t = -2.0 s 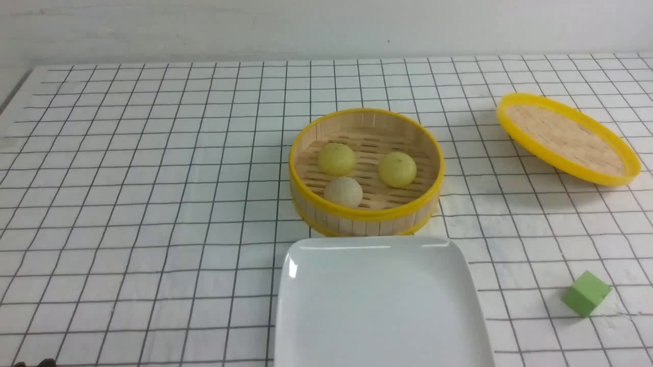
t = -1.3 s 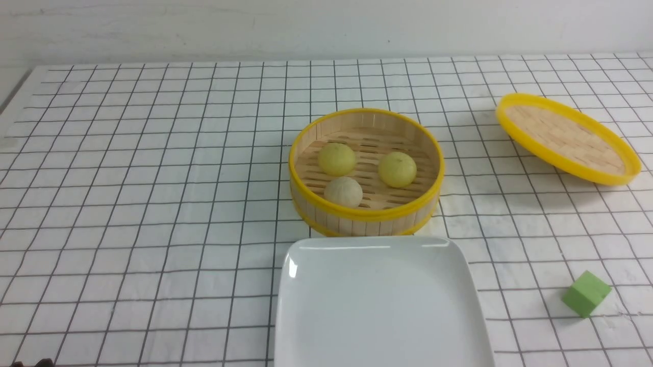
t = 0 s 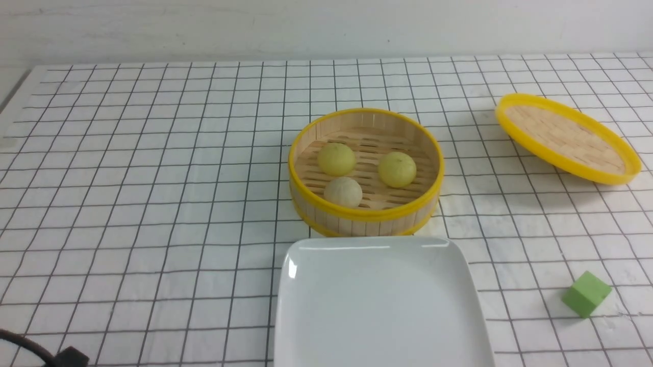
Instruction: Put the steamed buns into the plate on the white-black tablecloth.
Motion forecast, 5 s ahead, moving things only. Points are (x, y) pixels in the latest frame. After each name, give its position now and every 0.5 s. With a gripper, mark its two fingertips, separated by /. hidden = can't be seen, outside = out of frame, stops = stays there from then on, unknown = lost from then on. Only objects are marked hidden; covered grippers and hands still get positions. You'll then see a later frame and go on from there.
yellow steamed bun: (398, 169) (398, 169) (398, 169) (398, 169) (400, 169) (408, 196) (423, 261) (432, 286) stops
robot's left gripper: outside/(75, 361) (45, 361)/(45, 361) (115, 305)/(121, 303) (128, 290)/(152, 283) (127, 284)/(153, 276) (127, 284)/(153, 276) (123, 282)/(148, 274) (141, 277)/(156, 272) (296, 240)/(300, 239) (332, 162)/(362, 166) (343, 178)/(345, 178)
robot's right gripper: outside outside (622, 331)/(623, 331) (462, 224)/(466, 223) (392, 155)/(413, 149) (431, 124)/(433, 124) (414, 278)/(425, 275) (545, 219)/(554, 216) outside (640, 325)/(641, 325) (638, 326)/(640, 325)

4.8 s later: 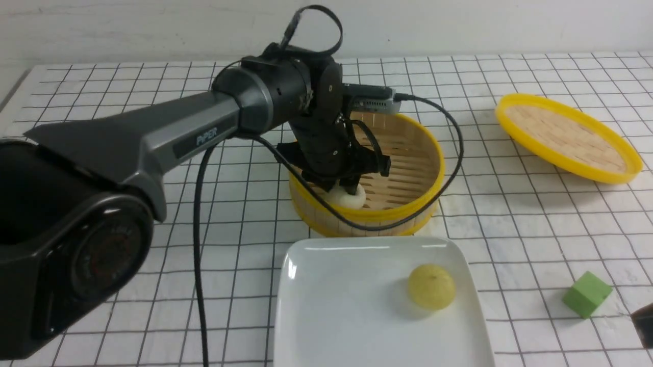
white steamed bun: (347, 195) (334, 173) (345, 240) (353, 291) (351, 292) (351, 292) (351, 292) hidden hidden hidden hidden
yellow steamed bun: hidden (337, 160) hidden (339, 160) (335, 148) (329, 127) (323, 107) (331, 206) (339, 305) (335, 345) (335, 345)
robot's left gripper: (333, 187)/(353, 191) (331, 108)/(333, 108) (356, 262)/(361, 263) (341, 211)/(377, 218) (336, 143)/(339, 143) (322, 149)/(346, 151) (321, 93)/(323, 93) (322, 272)/(324, 272) (335, 327)/(357, 332) (327, 305)/(363, 315) (323, 305)/(359, 315)
robot's right gripper: (638, 326)/(640, 325) (638, 327)/(640, 327) (634, 329)/(637, 328) (633, 329)/(639, 328) (631, 329)/(637, 328) (628, 325)/(636, 324) (627, 326)/(637, 324) (626, 326)/(638, 324) (643, 322)/outside outside outside

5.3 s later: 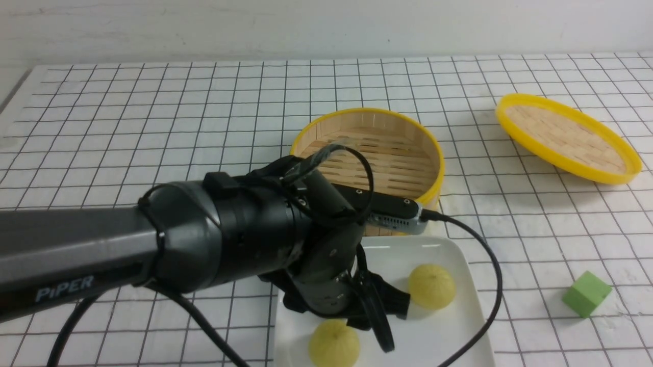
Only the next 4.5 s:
robot's left gripper: (323, 304)/(359, 315) (334, 304)/(342, 306) (328, 252)/(328, 252) (240, 163)/(240, 163) (143, 238)/(143, 238) (187, 291)/(189, 291) (122, 313)/(124, 314) (28, 364)/(33, 363) outside outside

